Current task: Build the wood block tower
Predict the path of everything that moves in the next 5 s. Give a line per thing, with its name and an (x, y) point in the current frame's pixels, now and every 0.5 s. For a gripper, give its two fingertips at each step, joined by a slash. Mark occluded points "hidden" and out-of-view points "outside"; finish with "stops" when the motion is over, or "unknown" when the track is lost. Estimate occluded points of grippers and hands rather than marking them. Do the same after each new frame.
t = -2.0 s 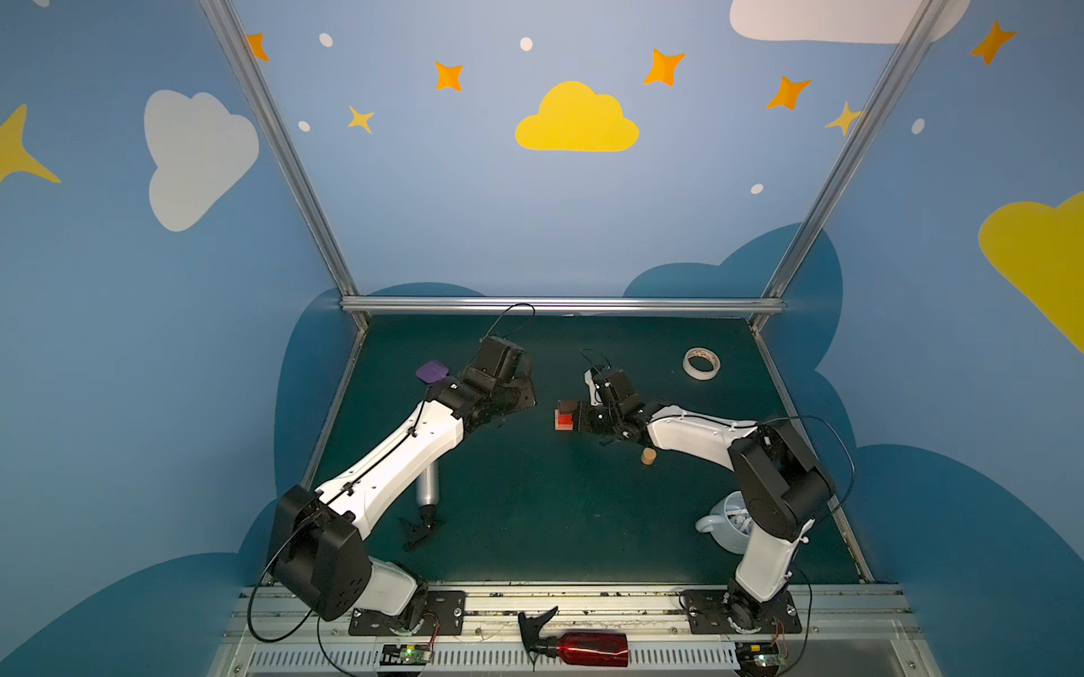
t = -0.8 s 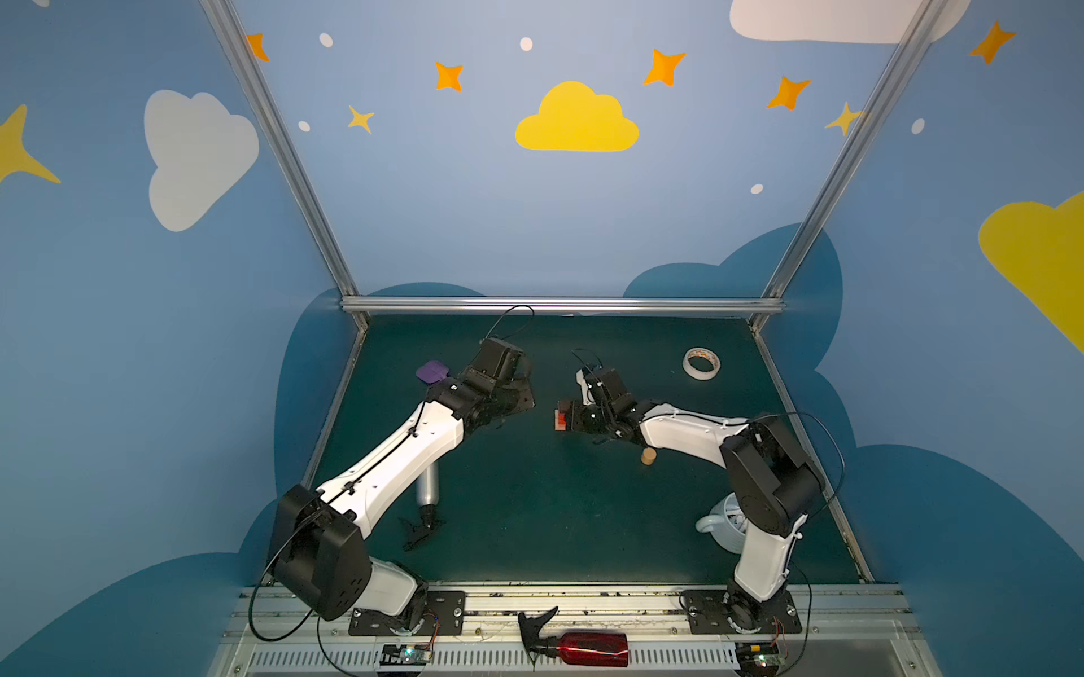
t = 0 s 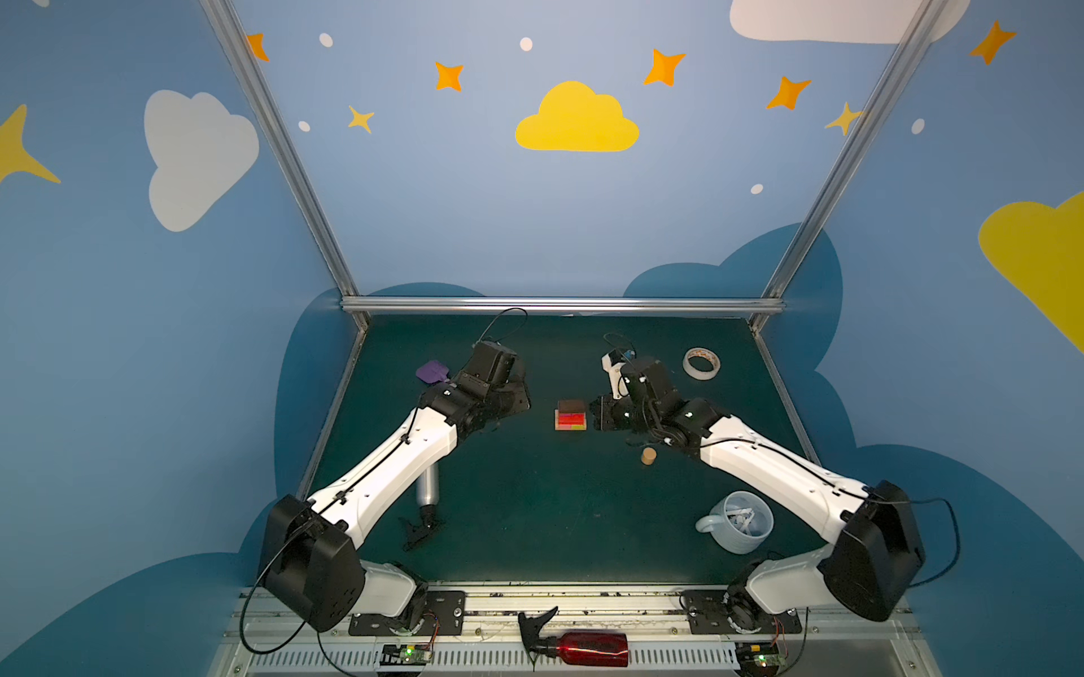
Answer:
small wooden cylinder: (649, 455) (649, 455) (649, 455) (649, 455) (648, 455) (647, 455) (647, 455) (647, 455) (647, 454) hidden (591, 385)
left gripper: (528, 406)/(522, 393) (520, 408)/(515, 393) (524, 409)/(518, 393) (527, 409)/(522, 393) (528, 410)/(523, 393) (528, 410)/(523, 393) (529, 410)/(524, 393) (530, 410)/(525, 393) (525, 411)/(520, 393) (514, 415)/(510, 396) (508, 416)/(505, 398)
right gripper: (591, 427)/(591, 405) (642, 447)/(642, 427) (641, 452)/(641, 433) (641, 458)/(639, 439) (641, 460)/(639, 444) (642, 460)/(640, 447) (642, 459)/(640, 447) (642, 458)/(640, 446) (637, 432)/(635, 421) (615, 400)/(611, 388) (586, 390)/(581, 378)

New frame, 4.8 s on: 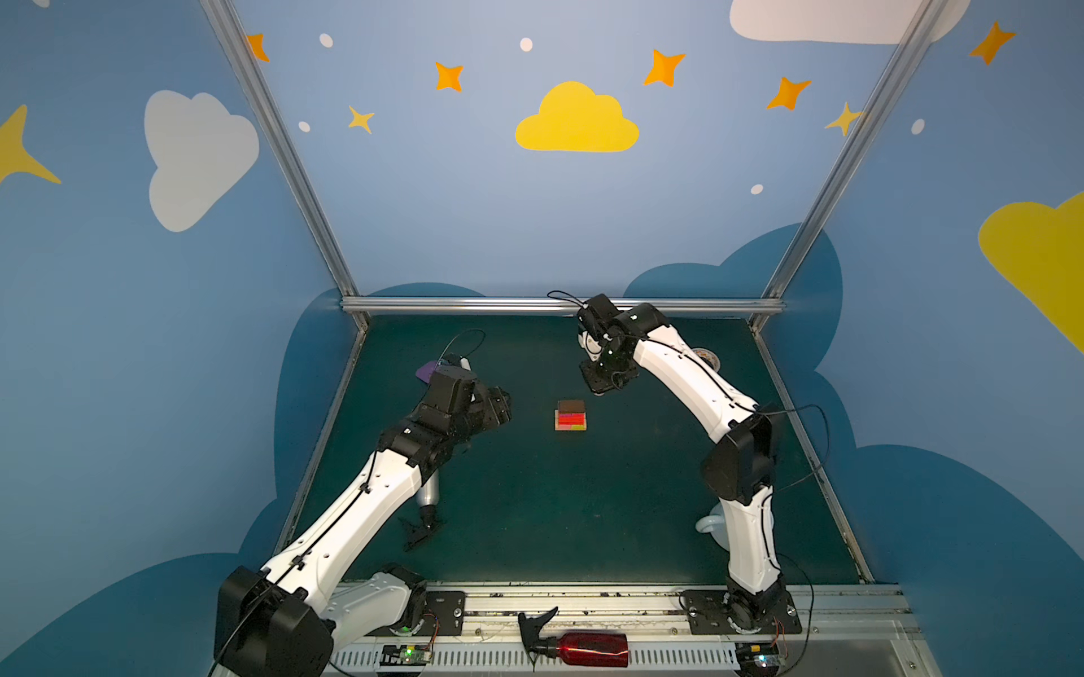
small wooden cylinder: (600, 388) (587, 388) (578, 394) (571, 400) stops
left gripper: (508, 416)/(505, 398) (508, 417)/(504, 398) (507, 417)/(504, 399) (506, 418)/(503, 399) (505, 420)/(501, 399) (505, 420)/(501, 399) (504, 420)/(501, 399) (499, 419)/(495, 397) (491, 419)/(486, 395) (470, 427)/(453, 407) (464, 452)/(396, 453)
right gripper: (596, 393)/(591, 381) (582, 393)/(577, 381) (573, 398)/(569, 386) (566, 403)/(562, 391) (566, 405)/(562, 393) (566, 405)/(562, 392) (567, 404)/(562, 388) (578, 385)/(571, 364) (601, 376)/(593, 350) (685, 424)/(680, 396) (689, 464)/(686, 441)

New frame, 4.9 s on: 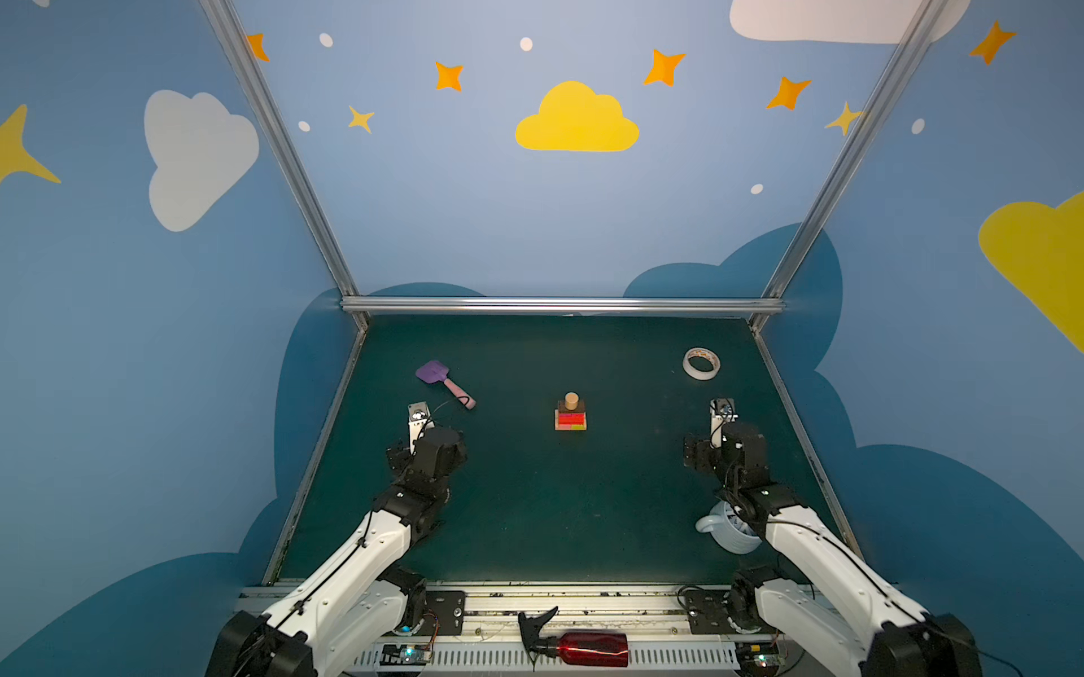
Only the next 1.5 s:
left gripper: (464, 454)/(393, 455) (461, 445)/(414, 440) (458, 437)/(435, 424) (456, 432)/(447, 415)
right gripper: (689, 465)/(686, 442) (690, 456)/(686, 433) (691, 447)/(686, 424) (691, 442)/(686, 418)

